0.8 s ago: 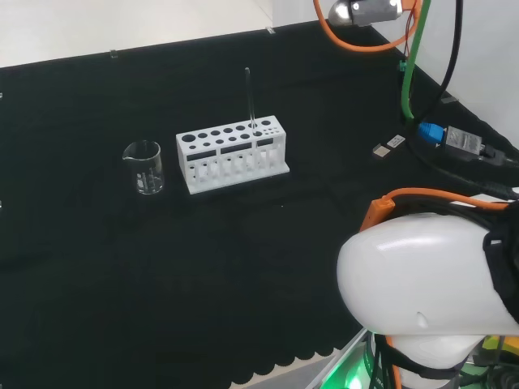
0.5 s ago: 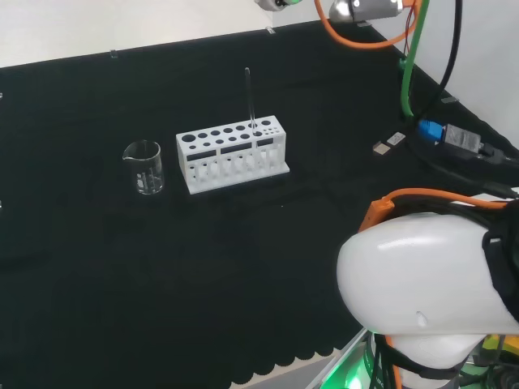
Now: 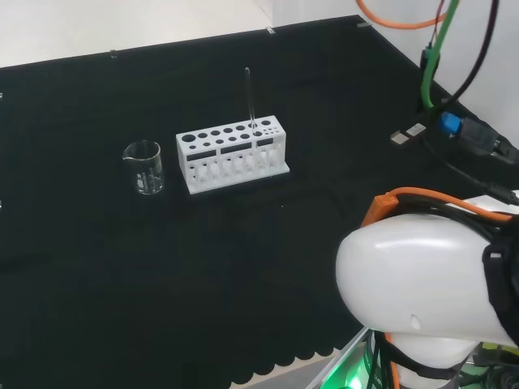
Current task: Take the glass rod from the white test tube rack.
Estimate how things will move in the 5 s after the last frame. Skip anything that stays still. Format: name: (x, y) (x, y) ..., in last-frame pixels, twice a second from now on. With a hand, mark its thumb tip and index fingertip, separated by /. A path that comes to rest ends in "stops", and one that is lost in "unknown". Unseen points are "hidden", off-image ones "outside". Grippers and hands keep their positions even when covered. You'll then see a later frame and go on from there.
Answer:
robot hand: outside outside outside outside outside outside (252, 2)/(273, 0) (247, 18)/(266, 4) (241, 34)/(259, 9) (240, 51)/(256, 24) (239, 68)/(255, 41)

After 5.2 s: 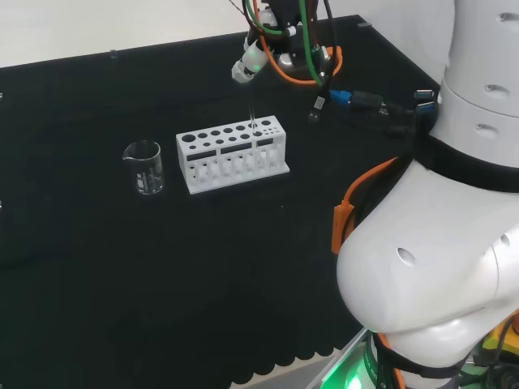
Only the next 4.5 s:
clear glass rod: (252, 117) (252, 117) (252, 117) (252, 117) (252, 117) (252, 116) (257, 113) (261, 87) (268, 75) (274, 63)
robot hand: (239, 75)/(254, 48) (235, 83)/(250, 58) (237, 91)/(249, 67) (243, 93)/(250, 73) (246, 89)/(251, 76) (247, 83)/(252, 75) (251, 79)/(257, 73) (259, 52)/(265, 46) (266, 39)/(273, 33) (273, 26)/(280, 20)

